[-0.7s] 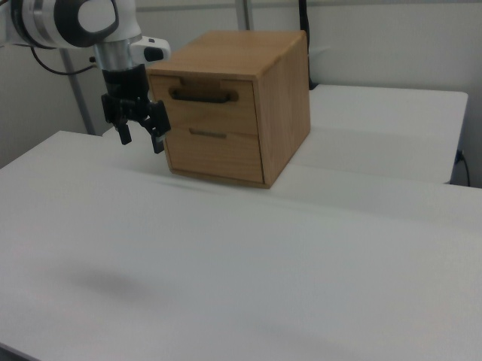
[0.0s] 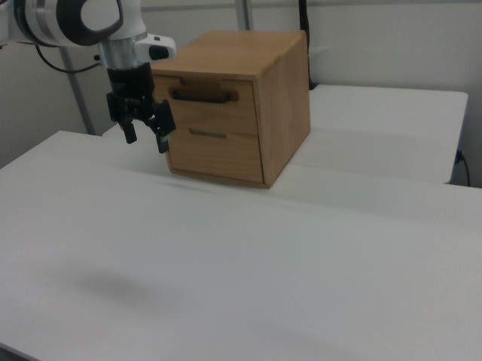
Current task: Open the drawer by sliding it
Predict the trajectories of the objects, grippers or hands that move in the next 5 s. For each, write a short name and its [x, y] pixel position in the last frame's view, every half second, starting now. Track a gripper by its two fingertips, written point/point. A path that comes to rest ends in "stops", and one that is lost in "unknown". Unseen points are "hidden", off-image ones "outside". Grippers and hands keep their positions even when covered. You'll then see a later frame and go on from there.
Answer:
wooden drawer with black handle: [209, 102] [209, 102] [209, 102] [209, 102] [209, 102] [209, 102] [208, 103] [197, 115] [186, 126] [180, 132] [178, 134]
gripper: [164, 151]/[134, 143] [167, 146]/[138, 138] [174, 127]/[158, 108] [185, 116]/[189, 90] [194, 106]/[198, 86] [204, 115]/[206, 101] [202, 110]/[203, 105] [180, 131]/[180, 129] [165, 145]/[165, 142] [152, 159]/[153, 144] [134, 150]/[129, 123]

